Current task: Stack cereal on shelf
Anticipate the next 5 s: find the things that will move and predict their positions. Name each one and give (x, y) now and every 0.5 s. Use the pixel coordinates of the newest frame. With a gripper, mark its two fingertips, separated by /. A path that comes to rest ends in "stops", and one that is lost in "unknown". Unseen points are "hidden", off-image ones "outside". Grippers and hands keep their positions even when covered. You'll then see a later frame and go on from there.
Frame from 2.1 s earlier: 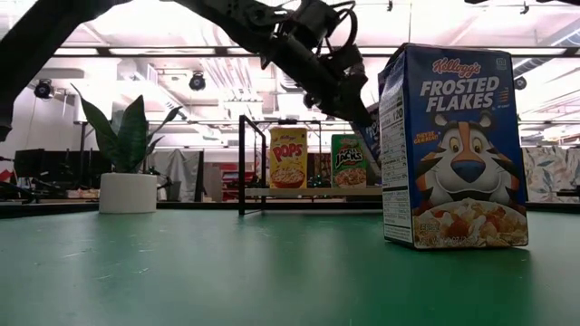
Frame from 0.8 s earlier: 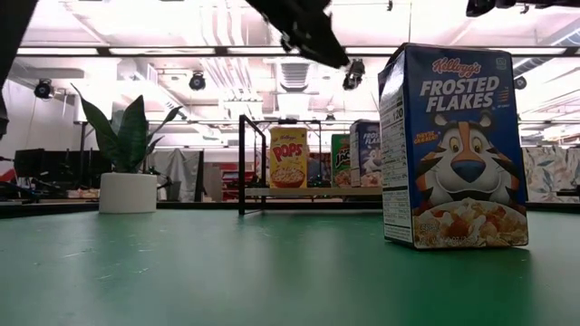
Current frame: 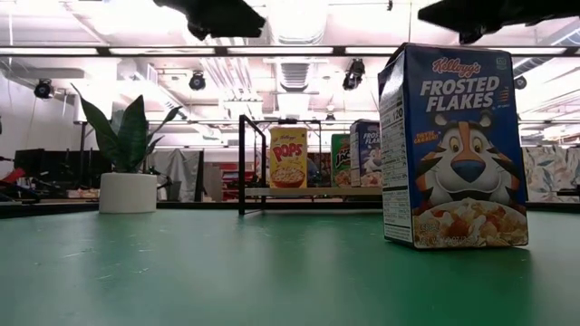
blue Frosted Flakes box: (373, 154) (373, 154) (373, 154) (373, 154) (373, 154) (373, 154) (373, 154) (390, 153) hidden hidden hidden
robot's left gripper: (259, 34)/(262, 25) (241, 35)/(241, 26) (242, 32)/(242, 25) (240, 39)/(240, 32) (240, 44)/(239, 37) (240, 47)/(240, 40) stops
robot's right gripper: (416, 16)/(416, 16) (390, 34)/(390, 34) (377, 62)/(377, 62) (360, 86)/(360, 87) (371, 114)/(366, 118) (375, 129)/(369, 131) (375, 132)/(371, 133) (384, 132)/(381, 133) (397, 121)/(396, 122) (403, 130)/(402, 131) (399, 126)/(399, 127)

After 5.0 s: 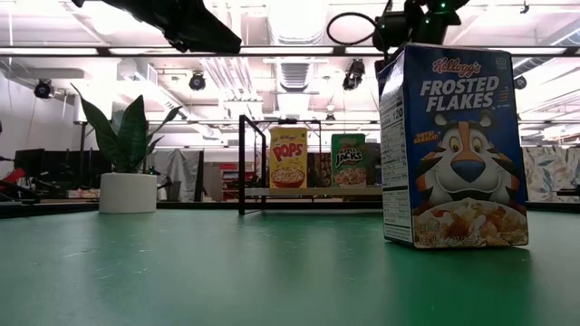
robot's right gripper: (399, 126)/(399, 127) (373, 109)/(375, 110) (375, 126)/(375, 126) (387, 130)/(387, 130) (395, 109)/(395, 109) (436, 128)/(436, 128) (424, 130)/(424, 130) (438, 127)/(438, 127) (431, 127)/(431, 127) (404, 116)/(404, 116) (349, 64)/(349, 64)

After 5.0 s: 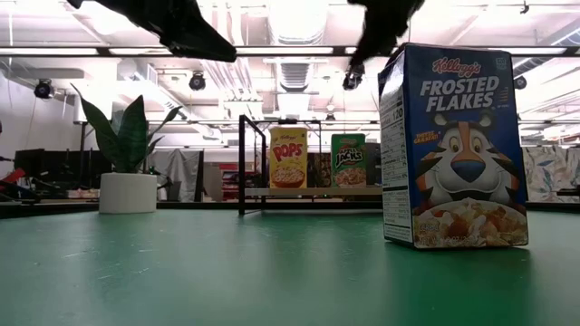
blue Frosted Flakes box: (453, 147) (453, 147) (453, 147) (453, 147) (453, 147) (454, 146) (456, 146) (459, 145) (439, 99) (404, 95) (397, 104)
robot's left gripper: (234, 59)/(233, 54) (233, 63)/(232, 57) (234, 58)/(233, 53) (237, 52)/(236, 48) (240, 47)/(238, 43) (242, 40)/(241, 37) stops
robot's right gripper: (349, 64)/(349, 64) (358, 9)/(358, 9) outside outside outside/(401, 47) (477, 75)/(433, 108) (466, 75)/(436, 100) (462, 78)/(439, 98) (436, 38)/(422, 63) (387, 57)/(383, 69) (396, 80)/(394, 85)

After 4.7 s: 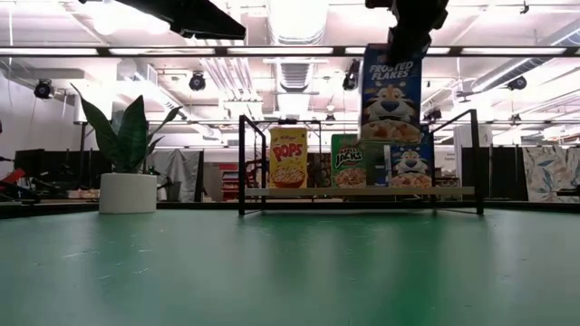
blue Frosted Flakes box: (391, 93) (401, 110) (409, 132) (415, 148) (414, 151) stops
robot's right gripper: (388, 65)/(386, 74) (397, 89)/(395, 93) (408, 113)/(407, 115) (408, 129)/(406, 130) (407, 132)/(406, 132) (409, 131)/(407, 130) (382, 101)/(384, 102) (372, 126)/(372, 126) (381, 131)/(381, 131) (384, 129)/(384, 129) (369, 116)/(369, 116)

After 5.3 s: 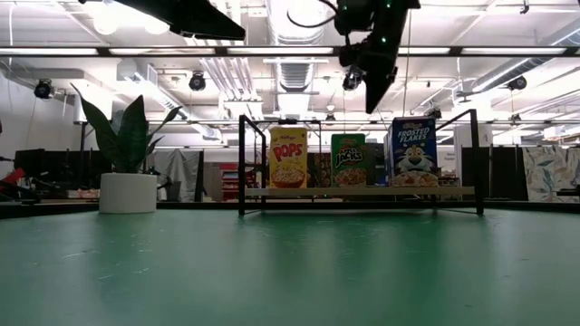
robot's left gripper: (244, 37)/(242, 34) (244, 37)/(242, 34) (244, 37)/(242, 35) (243, 37)/(242, 35) (243, 39)/(241, 37) (242, 40)/(241, 38) (242, 40)/(241, 38) (242, 41)/(241, 38) (242, 40)/(241, 38) (237, 52)/(236, 47) (218, 65)/(216, 49)
robot's right gripper: (367, 113)/(367, 113) (381, 128)/(381, 128) (384, 128)/(384, 128) (386, 126)/(386, 126) (416, 106)/(416, 106) (419, 117)/(419, 117) (415, 126)/(415, 126) (415, 126)/(415, 126) (411, 117)/(411, 117) (378, 71)/(378, 71) (360, 48)/(360, 48)

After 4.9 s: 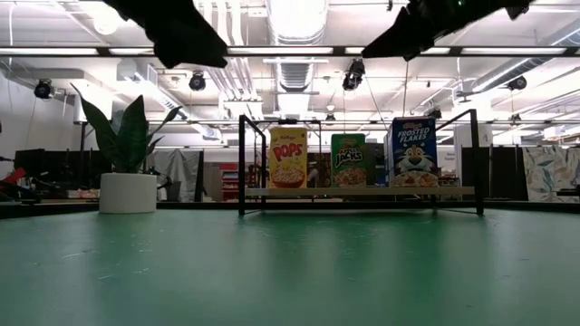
robot's left gripper: (224, 64)/(222, 50) (223, 77)/(220, 63) (233, 78)/(231, 65) (233, 78)/(231, 64) (233, 78)/(231, 64) (233, 78)/(231, 64) (233, 77)/(231, 64) (235, 80)/(233, 67) (222, 99)/(221, 83) (84, 79)/(91, 62) outside
robot's right gripper: (360, 53)/(360, 53) (377, 72)/(377, 72) (378, 92)/(378, 92) (380, 110)/(380, 110) (383, 120)/(383, 120) (384, 120)/(384, 120) (389, 127)/(389, 127) (388, 102)/(388, 102) (383, 61)/(383, 61) (383, 44)/(383, 44) (379, 36)/(379, 36)

